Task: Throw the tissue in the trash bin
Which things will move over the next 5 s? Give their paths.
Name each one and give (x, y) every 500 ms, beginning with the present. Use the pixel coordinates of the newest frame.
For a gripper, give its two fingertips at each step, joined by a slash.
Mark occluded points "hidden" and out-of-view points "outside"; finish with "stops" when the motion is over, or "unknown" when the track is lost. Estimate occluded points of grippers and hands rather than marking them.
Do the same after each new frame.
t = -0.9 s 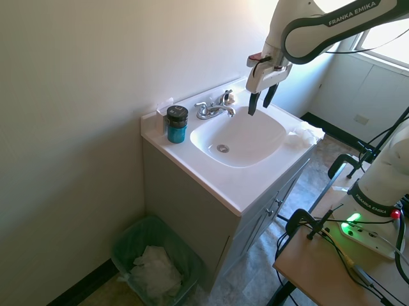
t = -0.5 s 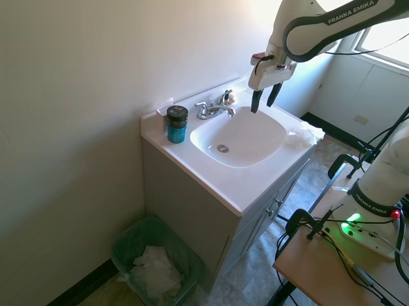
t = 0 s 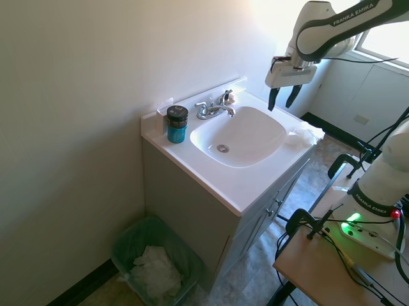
crumpled white tissue: (305, 135) (305, 135) (305, 135) (305, 135) (305, 134) (304, 129) (298, 117) (253, 87) (201, 102) (173, 146) (163, 174)
gripper: (288, 107)/(272, 110) (310, 116)/(293, 117) (319, 125)/(301, 125) (318, 133)/(300, 134) (313, 134)/(300, 134) (307, 132)/(301, 132) (299, 121)/(298, 121) (263, 87)/(263, 87) (201, 98)/(201, 98) (171, 143)/(171, 143) (164, 168)/(164, 168)

